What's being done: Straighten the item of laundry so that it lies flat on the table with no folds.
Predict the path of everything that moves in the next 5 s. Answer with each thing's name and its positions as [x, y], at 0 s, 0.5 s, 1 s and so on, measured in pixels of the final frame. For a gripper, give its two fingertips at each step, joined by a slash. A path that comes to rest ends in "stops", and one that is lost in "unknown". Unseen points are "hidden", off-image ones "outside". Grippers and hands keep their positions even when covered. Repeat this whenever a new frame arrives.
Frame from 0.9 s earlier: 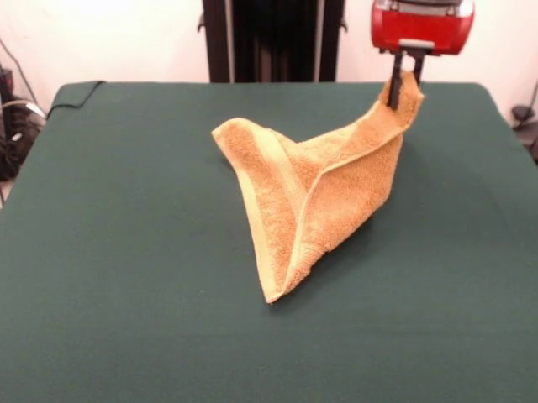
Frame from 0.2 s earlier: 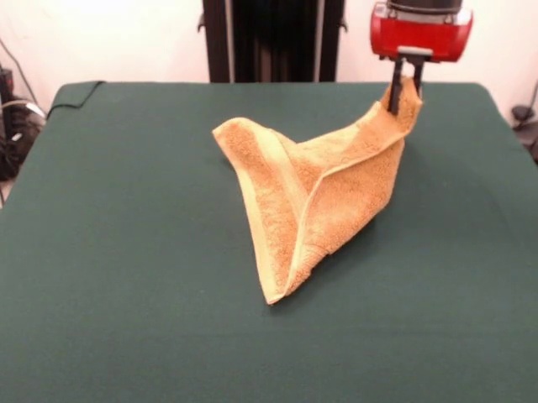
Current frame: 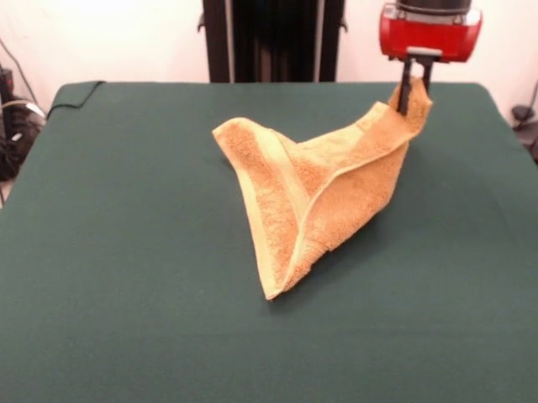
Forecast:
orange towel: [317, 183] [335, 186] [340, 188] [340, 190] [341, 190] [344, 191] [354, 191] [369, 190] [376, 190] [381, 194] [383, 195]
gripper: [416, 115]/[416, 115] [451, 117]/[451, 117] [454, 127]/[454, 127] [446, 143]/[446, 143] [445, 150]/[445, 150] [448, 152]/[448, 152] [476, 149]/[476, 149] [488, 131]/[488, 131] [495, 127]/[492, 126] [508, 138]/[469, 130] [513, 143]/[474, 135]

